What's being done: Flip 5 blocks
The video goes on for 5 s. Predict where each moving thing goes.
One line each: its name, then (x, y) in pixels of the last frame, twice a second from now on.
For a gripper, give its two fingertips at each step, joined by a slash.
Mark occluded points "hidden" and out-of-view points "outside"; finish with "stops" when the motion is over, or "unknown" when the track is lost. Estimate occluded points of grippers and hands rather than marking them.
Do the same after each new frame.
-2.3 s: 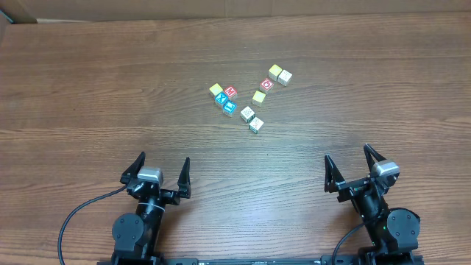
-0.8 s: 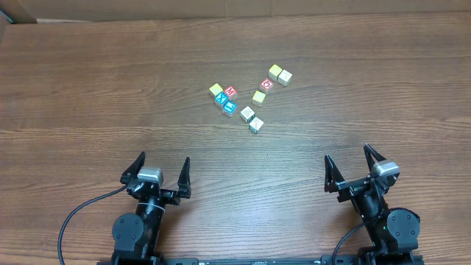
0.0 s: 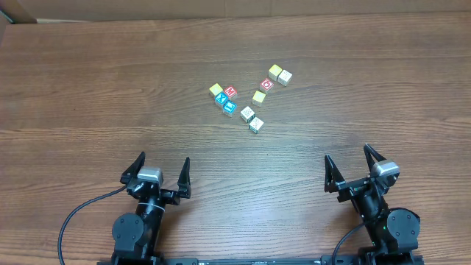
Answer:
robot's left gripper: (146, 154)/(184, 159) (146, 153)/(184, 158) (150, 151)/(189, 159) (166, 126)/(202, 130) (177, 124)/(210, 122) (179, 124)/(211, 122) (180, 119)/(211, 118) stops
robot's right gripper: (327, 156)/(363, 146) (327, 156)/(363, 146) (314, 166)/(342, 150) (290, 150)/(311, 150) (252, 169)/(279, 166) (249, 152)/(272, 141) (252, 134)/(273, 122) (253, 133)/(267, 124) (251, 125)/(260, 123) (258, 134)/(266, 132) (257, 169)/(266, 168)

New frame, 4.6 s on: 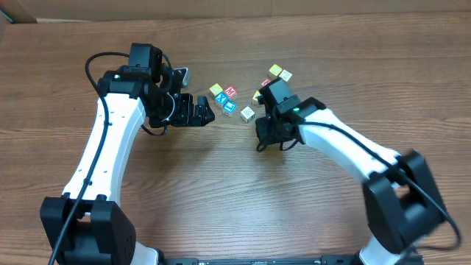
robot's left gripper: (180, 119)/(211, 117) (179, 121)/(211, 119) (179, 121)/(211, 119) (179, 121)/(211, 119) (179, 121)/(211, 119) (179, 121)/(211, 119) (179, 121)/(211, 119) (182, 120)/(213, 119) (228, 117)/(254, 127) (239, 103)/(252, 110) (242, 107)/(256, 116)
robot's right gripper: (262, 135)/(270, 134) (259, 182)/(267, 181) (260, 185)/(268, 185) (260, 186)/(270, 186) (256, 185)/(271, 186) (258, 184)/(269, 186) (250, 170)/(276, 174) (281, 127)/(316, 136) (303, 120)/(335, 134) (302, 122)/(334, 136) (302, 124)/(335, 137)

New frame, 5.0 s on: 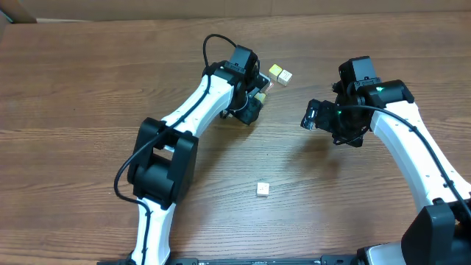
robot's left gripper: (242, 107)/(256, 116) (244, 108)/(257, 116) (244, 109)/(255, 115) (247, 111)/(252, 114) (247, 107)/(249, 108) (234, 109)/(236, 110) (232, 154)/(234, 154) (238, 193)/(240, 193) (243, 188)/(245, 188) (247, 192)/(249, 192) (247, 190)/(250, 190)

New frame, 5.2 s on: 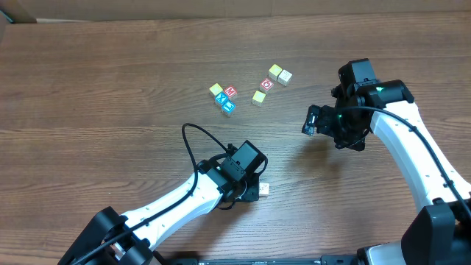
robot's left gripper: (245, 190)/(252, 190) (244, 189)/(254, 189) (242, 183)/(250, 183) (226, 201)/(226, 201) (240, 205)/(241, 205) (243, 204)/(244, 205) (245, 202)/(246, 202) (246, 199)/(249, 199) stops

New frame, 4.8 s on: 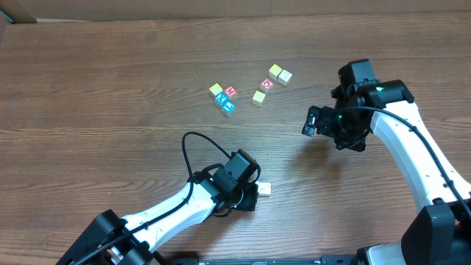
robot's left gripper: (251, 198)/(251, 198) (242, 199)/(243, 199) (232, 155)/(242, 155) (229, 111)/(251, 114) (211, 105)/(231, 111) (228, 108)/(245, 115) (234, 110)/(240, 113) (233, 118)/(235, 119) (233, 148)/(234, 148) (234, 199)/(236, 199) (236, 192)/(239, 192)

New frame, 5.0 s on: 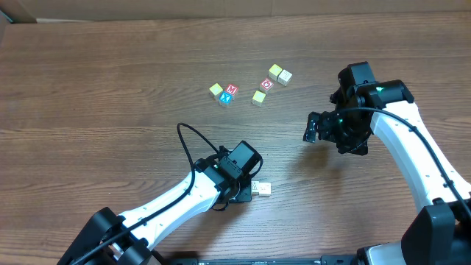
robot's left gripper: (236, 192)/(239, 192) (233, 192)/(242, 191) (233, 190)/(245, 190) (219, 192)/(224, 192) (223, 191)/(223, 191) (231, 191)/(231, 191) (234, 189)/(234, 189) (226, 199)/(226, 199) (243, 209)/(243, 209) (245, 203)/(245, 203) (242, 203)/(243, 203)

